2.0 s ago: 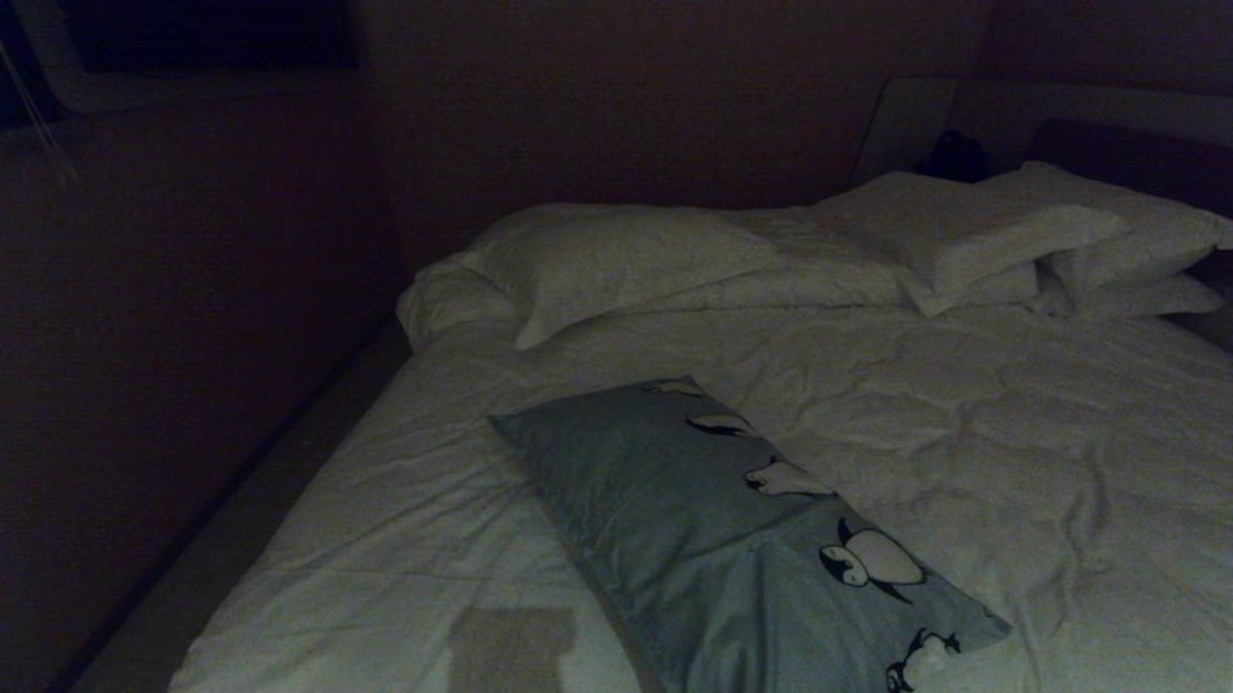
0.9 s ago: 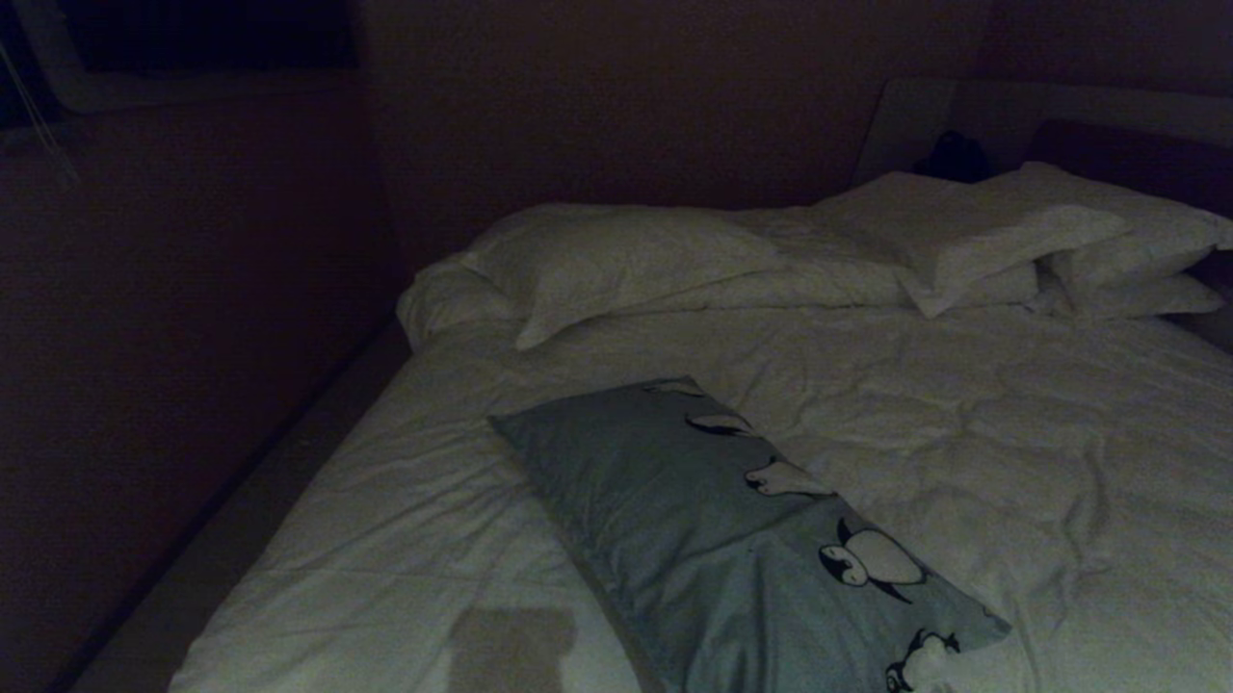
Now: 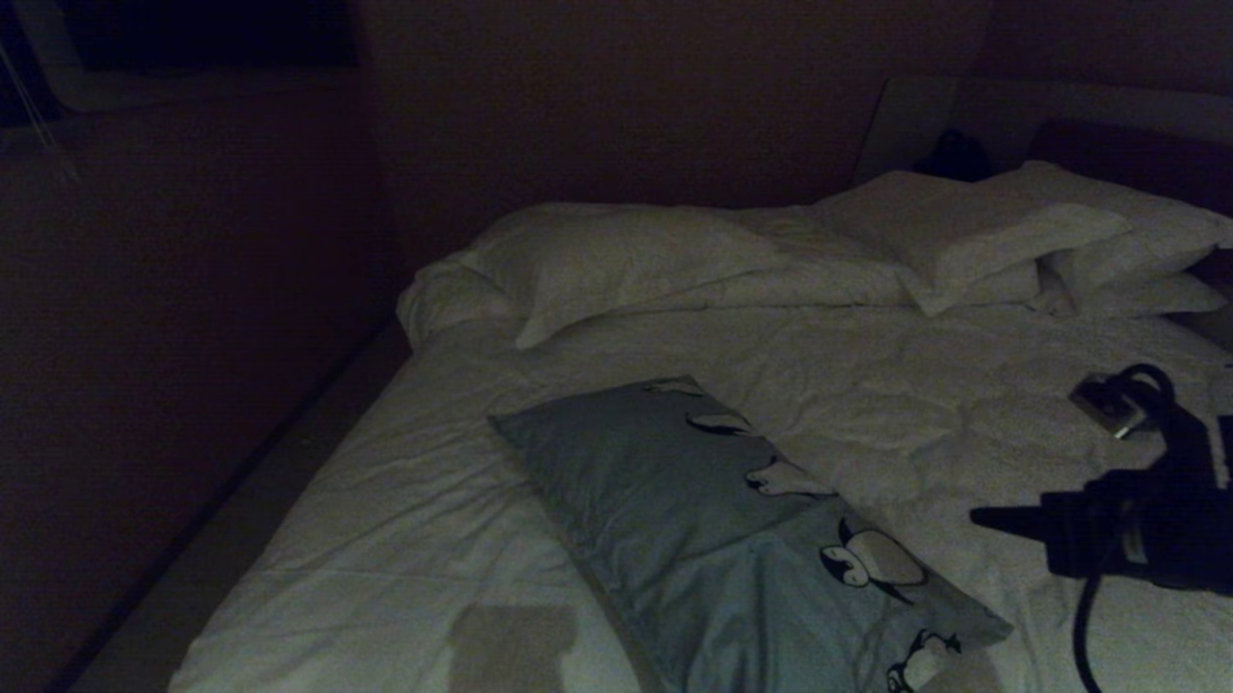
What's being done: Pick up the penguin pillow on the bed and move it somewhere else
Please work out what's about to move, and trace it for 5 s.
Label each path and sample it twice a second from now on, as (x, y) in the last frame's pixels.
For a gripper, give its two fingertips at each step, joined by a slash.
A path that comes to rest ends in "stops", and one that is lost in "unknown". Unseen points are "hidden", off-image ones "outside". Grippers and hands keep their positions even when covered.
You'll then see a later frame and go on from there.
blue penguin pillow: (728, 549) (728, 549) (728, 549) (721, 546) (714, 544) (709, 542) (710, 540) (710, 539) (721, 543) (771, 543) (864, 519)
robot's right gripper: (961, 504)/(961, 504) (832, 450)/(840, 448) (794, 505)/(833, 484) (787, 564)/(832, 519) (755, 592)/(798, 550) (738, 629)/(780, 587) (746, 626)/(773, 599) (756, 603)/(765, 595) (765, 552)/(766, 552) (801, 472)/(801, 472) (875, 395)/(875, 394)

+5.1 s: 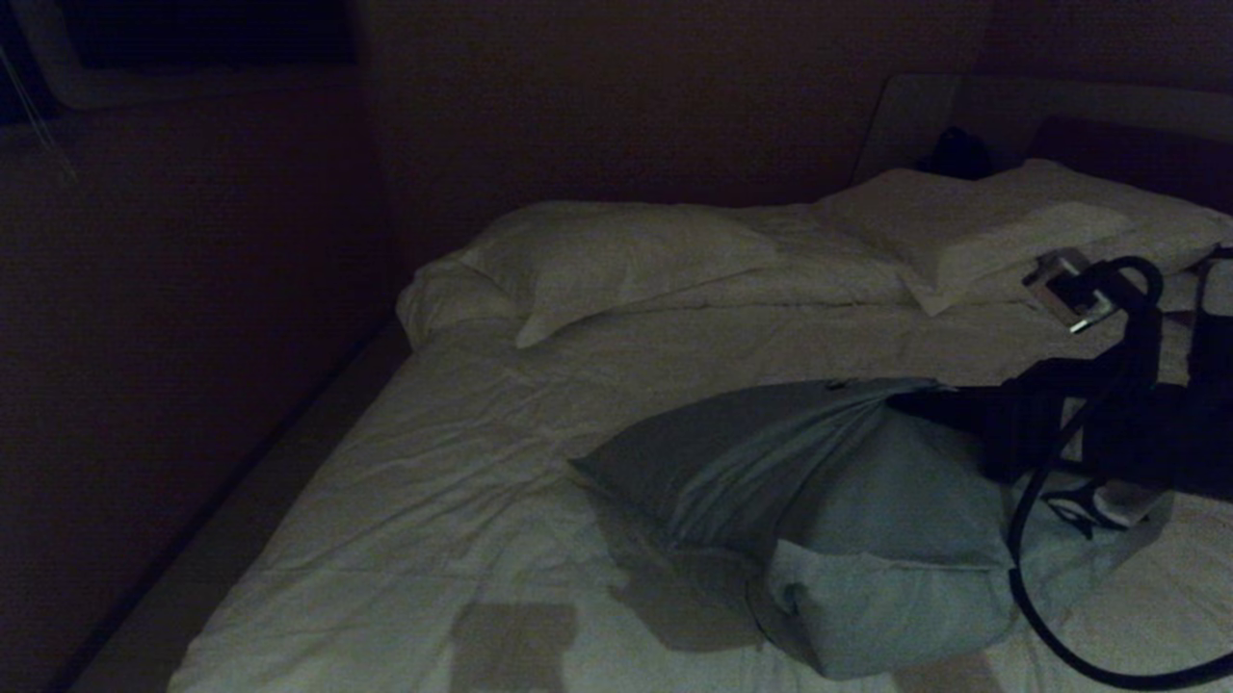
blue penguin pillow: (877, 516) (946, 450) (975, 410) (976, 412) (980, 410) (984, 408) (984, 406) (984, 406) (984, 406) (987, 408) (1004, 405)
robot's right gripper: (885, 386)/(886, 386) (977, 317)/(977, 317) (1035, 278)/(1036, 278) stops

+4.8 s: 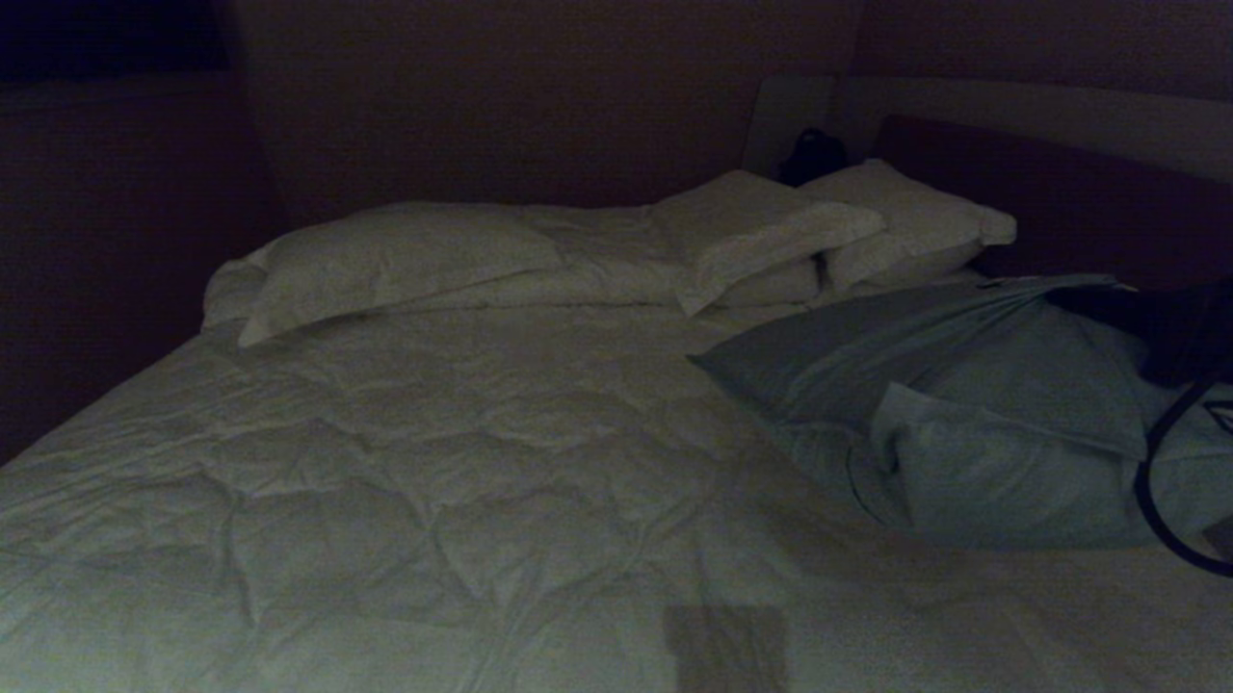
blue penguin pillow: (992, 410) (1021, 397) (1068, 365) (1098, 338) (1095, 338) (1079, 363) (1079, 402) (1094, 429) (1110, 457) (1114, 487) (1107, 500)
robot's right gripper: (1042, 278)/(1042, 278) (1066, 278)/(1066, 278) (1132, 254)/(1133, 254) (1161, 247)/(1161, 247) (1136, 230)/(1136, 230) (1101, 287)/(1101, 287) (1114, 320)/(1114, 320) (1148, 362)/(1148, 362) (1189, 414)/(1189, 414) (1196, 486)/(1196, 486) (1174, 528)/(1175, 528)

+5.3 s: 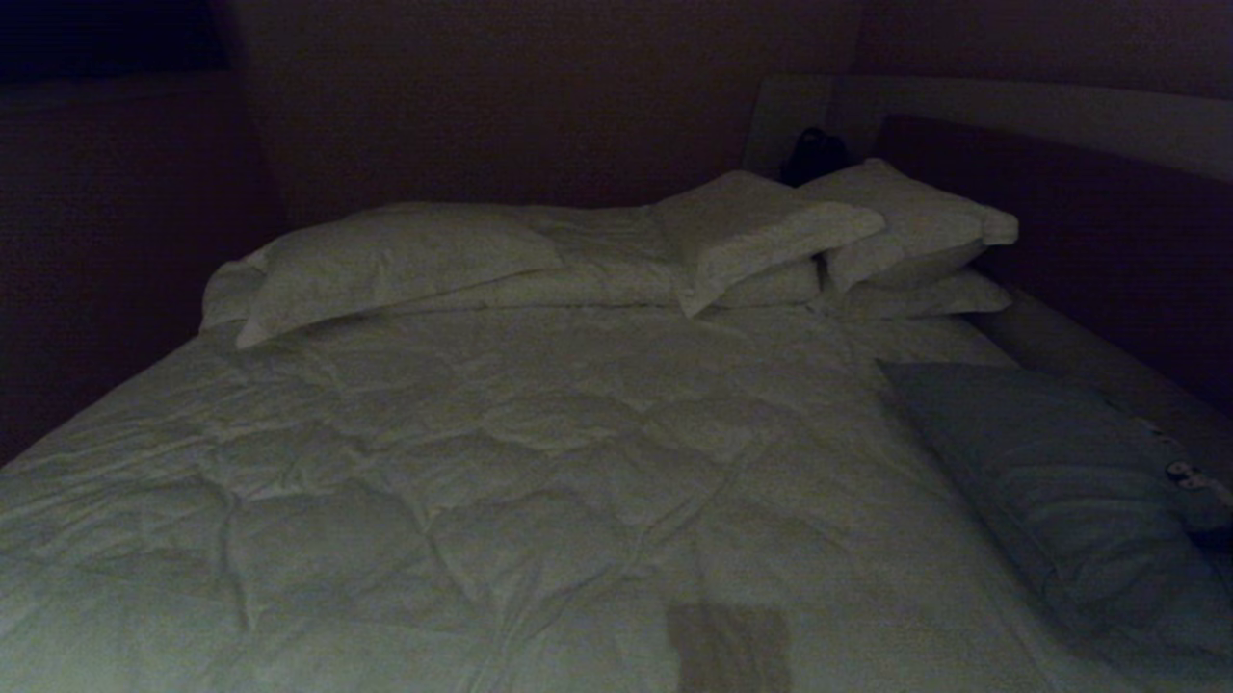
robot's right gripper: (1169, 516)/(1188, 509) (1186, 456)/outside outside outside outside outside (1201, 417)/(1201, 417) (1160, 429)/(1160, 429) (1231, 607)/(1231, 607) outside outside

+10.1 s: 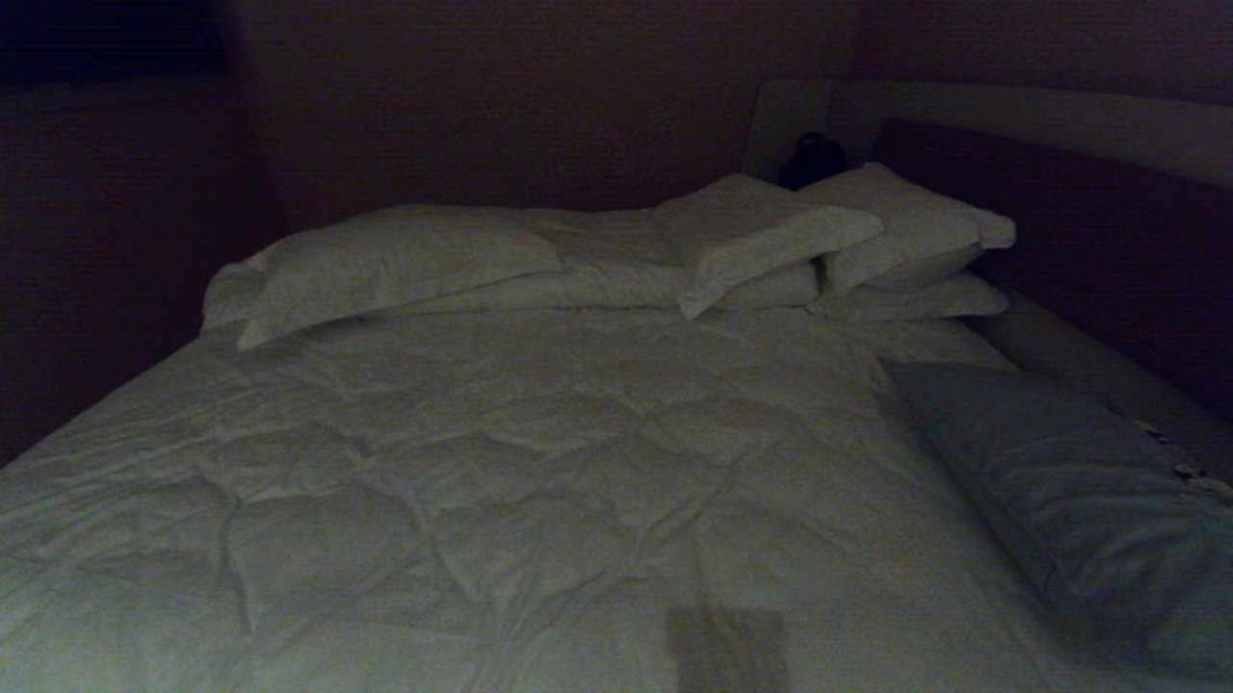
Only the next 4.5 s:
robot's right gripper: outside outside outside (1217, 454)/(1217, 453) (1132, 405)/(1132, 405) (1075, 435)/(1125, 437) (1038, 423)/(1119, 416) (1012, 469)/(1093, 443) (991, 502)/(1067, 468) (1003, 501)/(1083, 467)

